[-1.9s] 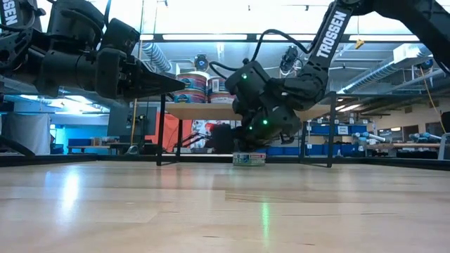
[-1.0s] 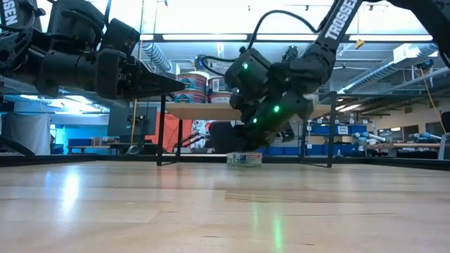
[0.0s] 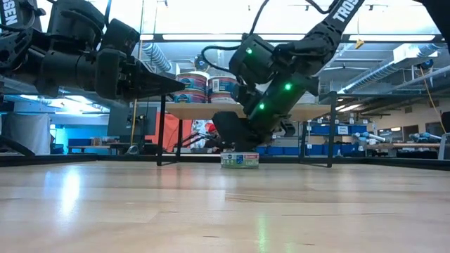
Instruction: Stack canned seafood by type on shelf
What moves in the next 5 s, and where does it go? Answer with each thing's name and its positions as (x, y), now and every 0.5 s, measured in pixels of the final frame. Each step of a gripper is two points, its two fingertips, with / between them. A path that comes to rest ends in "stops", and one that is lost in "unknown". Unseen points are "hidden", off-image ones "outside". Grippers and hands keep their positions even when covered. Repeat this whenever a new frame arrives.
green-label tuna can: (240, 160) (227, 163) (238, 164) (238, 164) (237, 164) (234, 156) (232, 147) (222, 136) (218, 132) (221, 140) (224, 145)
robot's left gripper: (184, 85)/(184, 85) (184, 87)/(184, 87) (202, 104)/(202, 104) (212, 138)/(212, 137) (224, 164)/(224, 164) (223, 166)/(223, 166) stops
robot's right gripper: (239, 152)/(239, 152) (229, 155)/(229, 155) (242, 111)/(242, 111) (281, 167)/(281, 167) (265, 171)/(265, 171) (263, 166)/(263, 166) (259, 134)/(259, 134) (237, 111)/(237, 111) (224, 103)/(224, 103) (226, 110)/(226, 110) (229, 114)/(229, 114)

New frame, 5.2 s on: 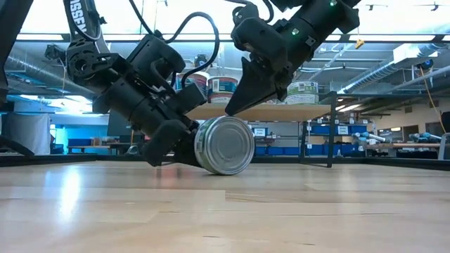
green-label tuna can: (224, 145) (229, 145) (235, 146) (239, 146) (240, 146) (240, 146) (241, 146) (242, 146) (244, 122) (247, 92) (250, 62)
robot's left gripper: (220, 168)/(220, 169) (217, 170)/(217, 170) (214, 172)/(214, 172) (214, 172)/(214, 172) (214, 172)/(214, 172) (214, 172)/(214, 172) (215, 172)/(215, 172) (215, 172)/(215, 172) (215, 172)/(215, 172) (216, 166)/(216, 166) (221, 156)/(221, 156)
robot's right gripper: (229, 113)/(229, 114) (221, 99)/(225, 102) (234, 107)/(236, 109) (241, 114)/(238, 118) (243, 116)/(240, 120) (246, 134)/(242, 137) (246, 131)/(242, 134) (248, 123)/(244, 126) (247, 124)/(245, 126) (257, 121)/(254, 121) (252, 54)/(252, 48)

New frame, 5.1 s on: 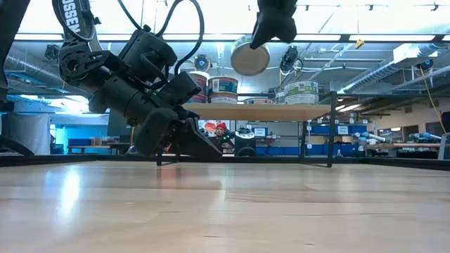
green-label tuna can: (250, 56) (259, 75) (260, 85) (258, 89) (259, 91) stops
robot's left gripper: (221, 156)/(221, 157) (218, 161)/(218, 161) (218, 161)/(218, 161) (218, 161)/(218, 161) (217, 162)/(217, 162) (217, 163)/(216, 163) (216, 164)/(216, 164) (215, 166)/(215, 166) (215, 165)/(215, 165) (219, 159)/(219, 159) (225, 133)/(225, 133)
robot's right gripper: (253, 48)/(253, 41) (264, 67)/(264, 59) (264, 84)/(264, 76) (257, 89)/(257, 79) (259, 92)/(260, 79) (260, 94)/(261, 83) (258, 90)/(258, 80) (253, 85)/(253, 85) (237, 84)/(237, 84) (242, 84)/(242, 84) (285, 81)/(285, 81)

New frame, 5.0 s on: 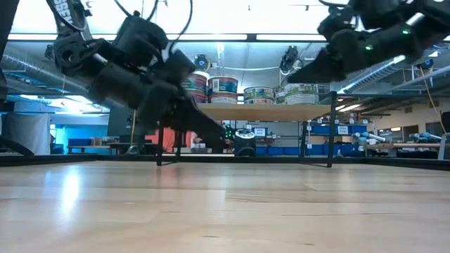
robot's left gripper: (225, 133)/(225, 133) (192, 94)/(192, 94) (159, 86)/(159, 86) (150, 89)/(150, 89) (140, 76)/(140, 76) (130, 60)/(130, 60) (125, 70)/(125, 70) stops
robot's right gripper: (285, 81)/(285, 81) (306, 66)/(306, 66) (323, 73)/(323, 73) (342, 78)/(342, 78) (349, 79)/(349, 79) (343, 74)/(343, 74) (343, 76)/(343, 76) (343, 81)/(344, 81) stops

